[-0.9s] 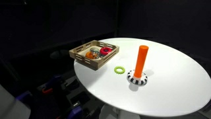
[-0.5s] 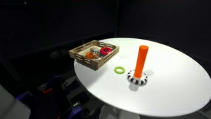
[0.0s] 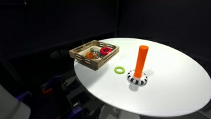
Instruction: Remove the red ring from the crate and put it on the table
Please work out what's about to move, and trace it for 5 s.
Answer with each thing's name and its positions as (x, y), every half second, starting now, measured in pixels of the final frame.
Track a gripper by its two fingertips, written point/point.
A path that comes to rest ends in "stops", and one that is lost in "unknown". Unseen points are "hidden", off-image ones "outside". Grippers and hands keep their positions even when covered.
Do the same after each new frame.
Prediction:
gripper: outside outside (106, 6)/(94, 8) (106, 7)/(94, 9) (109, 17)/(98, 16) (107, 34)/(98, 31) (104, 47)/(96, 43) (103, 51)/(95, 48) (105, 51)/(97, 47) (105, 51)/(97, 47) (104, 51)/(99, 48)

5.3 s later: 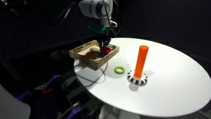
red ring: (106, 50) (109, 46) (116, 42) (123, 47) (123, 55) (121, 63) (122, 66) stops
gripper: (104, 49)/(101, 48) (106, 45)/(104, 44) (114, 41)/(111, 40) (121, 46)/(118, 45) (120, 54)/(118, 53) (119, 61)/(117, 60) (120, 64)/(116, 61) (123, 62)/(115, 57) (119, 51)/(110, 46) (113, 37)/(103, 34) (112, 21)/(100, 20)

